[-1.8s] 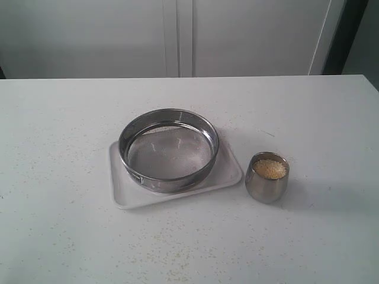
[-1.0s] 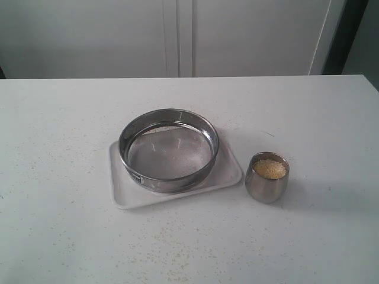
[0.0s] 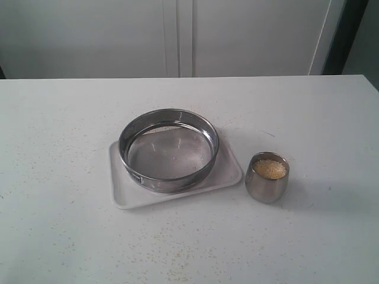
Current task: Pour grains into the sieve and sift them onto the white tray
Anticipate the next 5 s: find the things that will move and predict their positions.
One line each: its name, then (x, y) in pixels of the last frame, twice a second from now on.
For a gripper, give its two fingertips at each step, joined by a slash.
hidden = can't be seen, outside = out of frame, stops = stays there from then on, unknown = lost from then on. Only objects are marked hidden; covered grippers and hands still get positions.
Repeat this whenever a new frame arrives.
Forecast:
robot's right gripper: outside outside outside outside outside (353, 161)/(353, 160) (317, 182)/(317, 182) (302, 201)/(302, 201) (266, 204)/(310, 189) (255, 199)/(295, 182) (245, 190)/(282, 174)

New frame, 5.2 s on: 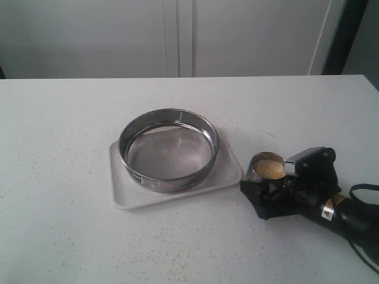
small steel cup: (267, 177) (264, 175) (264, 174) (263, 174) (264, 176) (267, 148) (271, 134) (249, 110) (236, 82) (230, 89) (231, 83)
robot's right gripper: (242, 186)/(278, 170) (238, 176)/(273, 159) (242, 178)/(269, 164) (239, 181)/(265, 166) (239, 183)/(265, 168) (237, 156)/(264, 137) (242, 146)/(271, 126) (223, 126)/(251, 104) (210, 99)/(240, 80) (205, 104)/(234, 88) (205, 100)/(235, 82)

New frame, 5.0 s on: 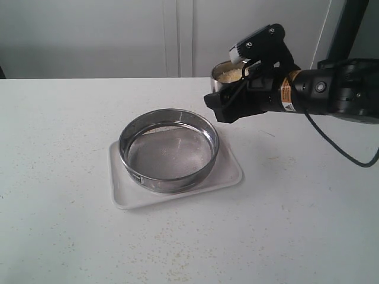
small steel cup: (231, 83) (215, 93) (198, 103) (194, 111) (193, 119) (195, 118) (195, 117) (194, 117) (193, 117) (192, 116) (192, 114)
robot's right gripper: (205, 100)/(235, 82) (191, 115)/(219, 95) (179, 121)/(204, 96) (189, 131)/(206, 100) (192, 136)/(203, 103) (199, 134)/(207, 99) (200, 133)/(206, 98) (200, 133)/(199, 98) (202, 133)/(197, 98) (198, 135)/(188, 101) (204, 131)/(189, 99)

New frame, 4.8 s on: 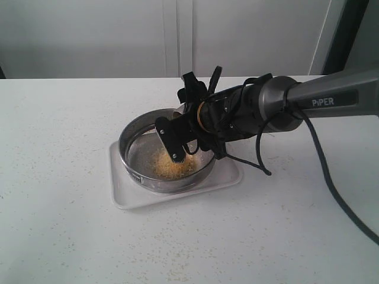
small steel cup: (192, 114) (192, 113) (194, 111) (187, 106) (180, 101) (175, 97) (176, 94) (177, 92) stops
robot's right gripper: (201, 133)/(188, 101) (204, 131)/(189, 99) (207, 127)/(190, 96) (207, 121)/(187, 92) (196, 114)/(175, 84) (183, 109)/(157, 83) (197, 99)/(170, 72) (195, 99)/(167, 73) (190, 102)/(164, 75) (194, 100)/(167, 72) (190, 102)/(163, 75)

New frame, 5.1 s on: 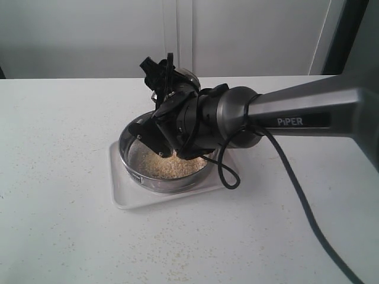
small steel cup: (176, 91) (174, 92) (173, 93) (178, 107) (188, 117) (221, 126) (266, 115) (294, 98) (300, 125) (306, 124) (305, 135)
robot's right gripper: (190, 102)/(164, 75) (189, 103)/(163, 75) (186, 106)/(161, 76) (190, 124)/(182, 86) (176, 136)/(196, 99) (209, 148)/(238, 119) (243, 131)/(278, 115) (270, 107)/(306, 100) (278, 131)/(313, 124) (285, 124)/(319, 120) (283, 136)/(317, 133)

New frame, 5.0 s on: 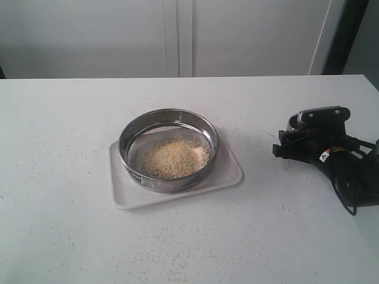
robot's right gripper: (283, 136)/(317, 133) (283, 135)/(316, 132) (282, 135)/(317, 132) (282, 132)/(318, 129) (278, 133)/(322, 129) (278, 130)/(322, 127) (282, 107)/(328, 103) (287, 87)/(336, 82) (290, 73)/(341, 68) (295, 63)/(348, 58) (303, 76)/(355, 71)

